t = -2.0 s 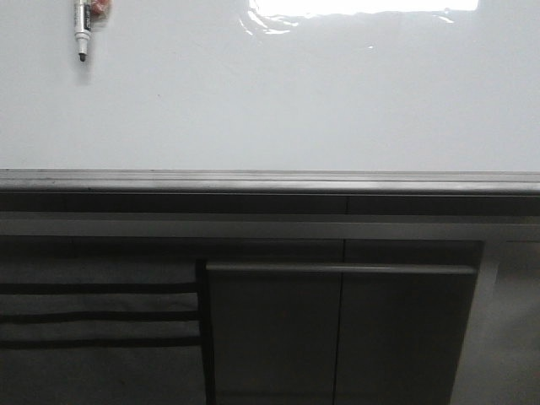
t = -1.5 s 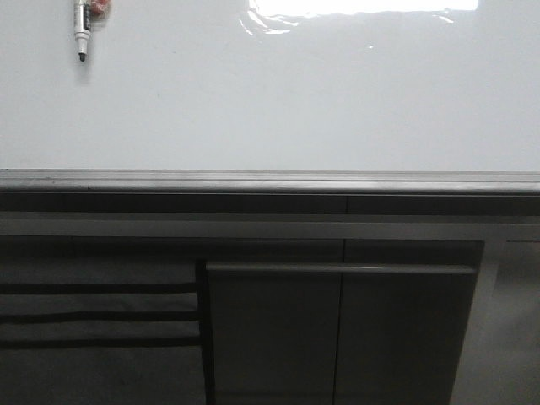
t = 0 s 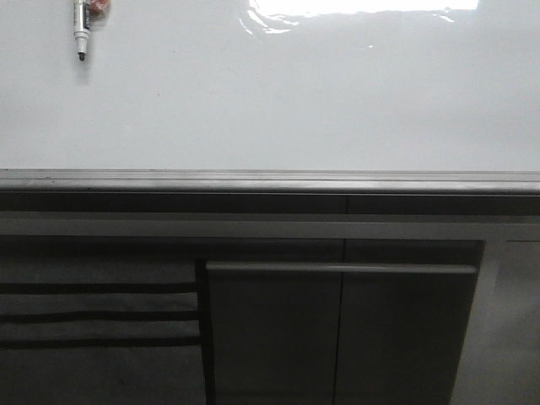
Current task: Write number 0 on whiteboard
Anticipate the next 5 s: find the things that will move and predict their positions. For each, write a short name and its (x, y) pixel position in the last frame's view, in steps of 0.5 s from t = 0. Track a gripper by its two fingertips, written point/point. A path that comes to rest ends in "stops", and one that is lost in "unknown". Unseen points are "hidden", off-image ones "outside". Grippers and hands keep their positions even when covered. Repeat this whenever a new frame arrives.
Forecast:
marker with taped red magnet: (84, 17) (84, 17) (85, 15) (92, 19) (123, 45) (165, 74) (215, 100) (224, 92) (234, 83) hidden hidden
robot's left gripper: outside (3, 15)/(48, 8) (66, 23)/(106, 21) (79, 24)/(89, 25) (66, 22)/(75, 25) (125, 118)/(125, 127) (154, 126)/(154, 137) (173, 110)/(173, 121) (175, 108)/(174, 119) outside outside
robot's right gripper: outside outside outside outside outside (449, 30)/(445, 21) (273, 48)/(273, 22) (269, 49)/(270, 27) (271, 42)/(271, 33) outside outside

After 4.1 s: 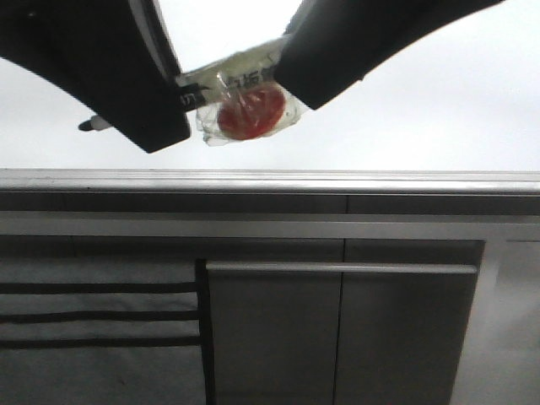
marker with taped red magnet: (236, 82) hidden hidden (368, 58) (347, 57) (325, 56) (360, 37) (297, 27) (283, 23) (254, 18) (122, 31)
robot's left gripper: (178, 103)/(177, 119) outside outside outside outside outside (30, 14)/(47, 46) (214, 71)/(230, 121) (230, 72)/(239, 96) (225, 74)/(229, 83) (93, 69)/(102, 71)
robot's right gripper: (271, 42)/(271, 32) outside outside (370, 35)/(379, 39) (366, 82)/(374, 85) (330, 24)/(338, 28) outside outside outside outside outside

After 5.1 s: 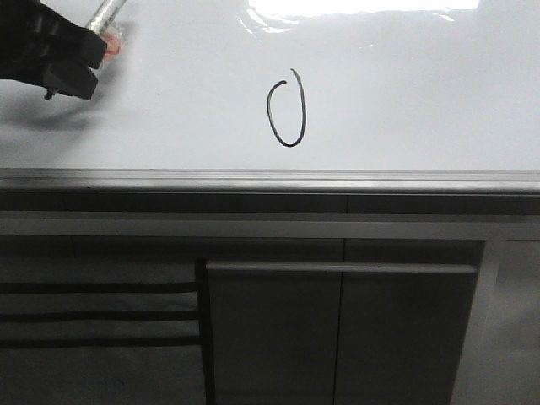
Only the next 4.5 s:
marker with taped red magnet: (91, 35) (98, 59) (100, 64) stops
robot's left gripper: (82, 81)/(91, 82) (82, 83)/(106, 86) outside/(26, 8) outside stops

